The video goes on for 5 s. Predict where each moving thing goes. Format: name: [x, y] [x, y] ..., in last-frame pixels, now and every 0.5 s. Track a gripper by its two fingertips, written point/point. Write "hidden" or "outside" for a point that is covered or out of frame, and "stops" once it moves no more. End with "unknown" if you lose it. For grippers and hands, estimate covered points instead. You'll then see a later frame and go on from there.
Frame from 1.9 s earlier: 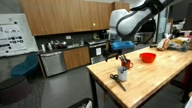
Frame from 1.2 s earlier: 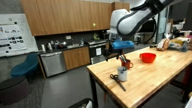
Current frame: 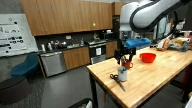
gripper: [129, 62]/[119, 64] [129, 65]/[118, 66] [130, 66]/[120, 68] [130, 66]/[120, 68] [130, 66]/[120, 68] [129, 68]/[121, 69] [126, 69]/[123, 70] [125, 67]/[123, 67] [127, 61]/[124, 61] [130, 60]/[123, 61] [134, 61]/[123, 64]

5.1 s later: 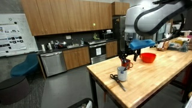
dark pen: [124, 71] [124, 71] [125, 71] [125, 70] [125, 69] [124, 65] [125, 59] [129, 50] [135, 43] [141, 40] [146, 38]
gripper: [134, 62]/[123, 64] [134, 64]/[125, 66] [131, 66]/[128, 67] [128, 66]/[127, 66] [127, 65]/[126, 65] [126, 62]/[125, 62] [127, 54]/[126, 55] [131, 44]/[130, 44] [139, 35]/[138, 35] [144, 33]/[143, 33] [147, 33]/[146, 33]

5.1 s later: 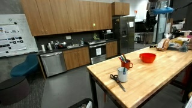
dark pen: [147, 38] [150, 39] [150, 41] [151, 43] [151, 46] [151, 56] hidden hidden hidden hidden hidden
gripper: [148, 33]/[148, 33] [151, 34]/[151, 34] [154, 36]/[153, 36] [154, 38]/[154, 38] [153, 40]/[153, 40] [155, 42]/[151, 42] [155, 37]/[147, 39] [148, 37]/[140, 38] [140, 41]/[133, 43] [136, 50]/[129, 53] [133, 58]/[127, 61]

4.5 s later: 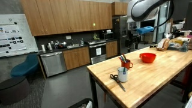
grey marker with green cap: [123, 73] [123, 73] [123, 73] [123, 73] [123, 73] [123, 72] [123, 65] [128, 57] [135, 48] [140, 45] [144, 46]
gripper: [136, 50]/[129, 52] [133, 57]/[127, 61] [133, 63]/[127, 67] [130, 65]/[124, 71] [127, 69]/[124, 73] [125, 69]/[124, 70] [125, 63]/[124, 63] [131, 52]/[130, 53] [138, 45]/[137, 45] [143, 42]/[142, 43] [147, 42]/[146, 43]

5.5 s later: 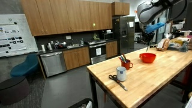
grey marker with green cap: [148, 47] [149, 48] [149, 49] [147, 51] [146, 53] [145, 56] stops
gripper: [149, 45]/[148, 46] [151, 46]/[149, 47] [150, 47]/[149, 48] [149, 47]/[146, 48] [150, 45]/[143, 48] [142, 43]/[136, 45] [135, 45]/[129, 47] [130, 48]/[124, 50] [128, 49]/[122, 51] stops

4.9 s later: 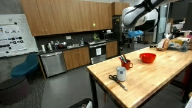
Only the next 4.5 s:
gripper: [128, 48]/[122, 51] [127, 50]/[120, 52] [125, 51]/[118, 53] [126, 53]/[119, 55] [125, 55]/[122, 56] [124, 53]/[124, 53] [125, 53]/[123, 54] [126, 52]/[120, 54] [127, 52]/[119, 55] [126, 55]/[120, 57]

